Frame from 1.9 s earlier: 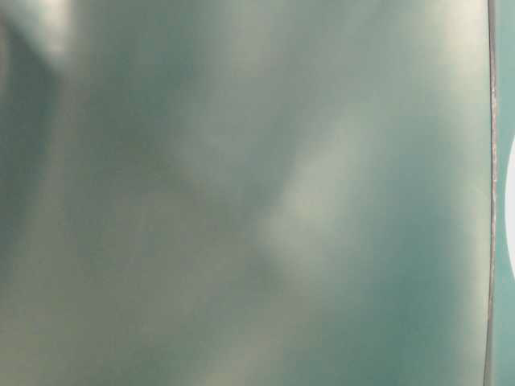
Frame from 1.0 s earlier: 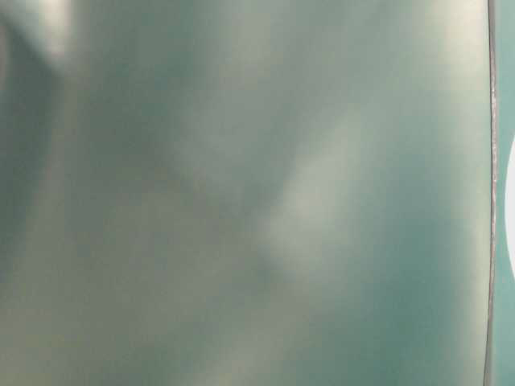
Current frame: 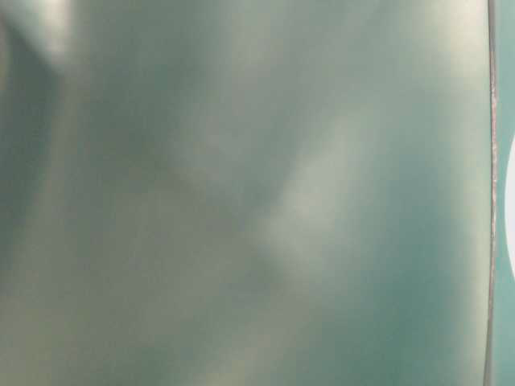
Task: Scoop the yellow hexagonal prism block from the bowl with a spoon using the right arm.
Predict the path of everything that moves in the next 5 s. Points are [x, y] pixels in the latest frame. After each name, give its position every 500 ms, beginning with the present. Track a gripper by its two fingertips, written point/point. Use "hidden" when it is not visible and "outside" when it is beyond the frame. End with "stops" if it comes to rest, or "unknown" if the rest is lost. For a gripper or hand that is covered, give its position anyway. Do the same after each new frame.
red and white spoon: hidden hidden hidden hidden hidden hidden hidden hidden [488, 54] [476, 89] [480, 100]
robot's right gripper: outside outside outside outside outside outside outside outside [432, 16]/[441, 28] [453, 87]/[457, 87] [491, 108]/[485, 108]

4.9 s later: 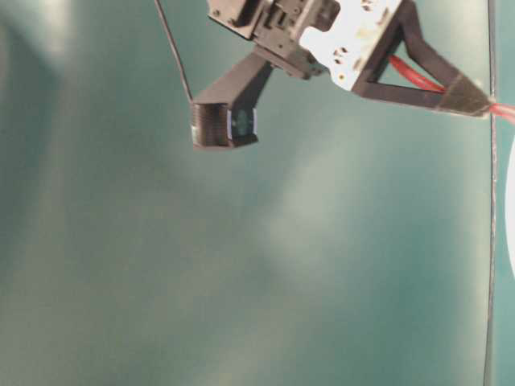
red and white spoon: [480, 101] [483, 90] [483, 122] [484, 155] [484, 184] [483, 201] [480, 208] [478, 206] [424, 194] [378, 189] [375, 187]
yellow hexagonal block: hidden hidden hidden hidden hidden hidden hidden [512, 282] [443, 252] [420, 214] hidden
robot's right gripper: [482, 107]/[478, 107] outside outside [512, 180]/[502, 171] [490, 203]/[483, 191] [478, 214]/[476, 198] [468, 228]/[468, 210] [445, 201]/[451, 184] [389, 162]/[406, 147] [341, 141]/[360, 133] [338, 139]/[358, 131]

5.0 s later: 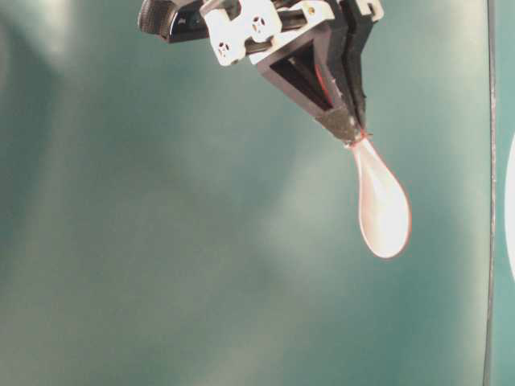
red and white spoon: [375, 187] [378, 186] [404, 118] hidden hidden hidden hidden hidden hidden hidden hidden
robot's right gripper: [338, 139]/[358, 131] [338, 139]/[358, 131] [345, 63]/[367, 64] outside outside outside outside outside [433, 36]/[430, 52] [429, 235]/[413, 222] [439, 356]/[419, 325]

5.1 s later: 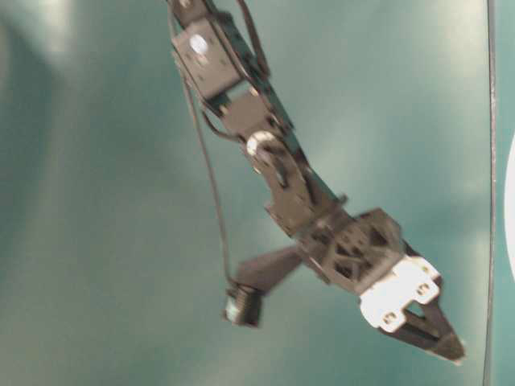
yellow hexagonal block: hidden hidden hidden hidden [497, 381] [473, 317] [441, 223] [445, 198] hidden hidden hidden
robot's right gripper: [450, 366]/[429, 333] outside/[490, 347] outside outside outside [448, 371]/[439, 345] [430, 229]/[429, 214] [433, 215]/[430, 196] [467, 116]/[462, 115] outside outside

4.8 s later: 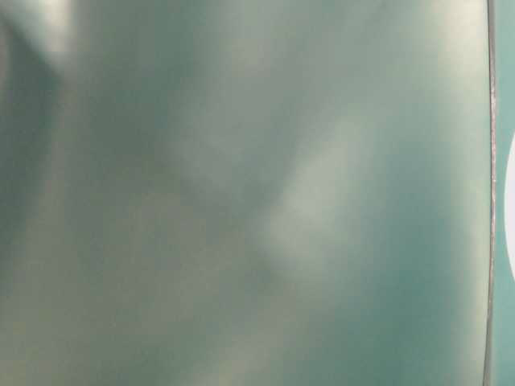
red and white spoon: hidden hidden hidden hidden hidden hidden hidden hidden [492, 79] [466, 81] [464, 80]
robot's right gripper: outside outside outside outside outside outside outside outside outside [397, 37]/[405, 45] [415, 48]/[418, 59]

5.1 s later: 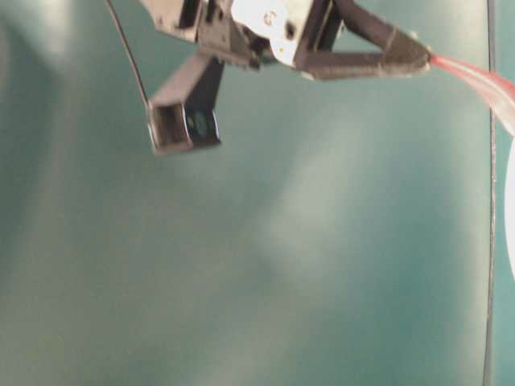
red and white spoon: [473, 79] [489, 83] hidden hidden [476, 88] [480, 115] [484, 141] [478, 147] [465, 106] [464, 105] [475, 82]
robot's right gripper: [421, 55]/[423, 66] [451, 79]/[448, 88] [488, 85]/[482, 94] outside/[508, 112] outside outside outside [460, 163]/[459, 158] [426, 99]/[432, 94] [410, 99]/[418, 93] [457, 89]/[459, 82]

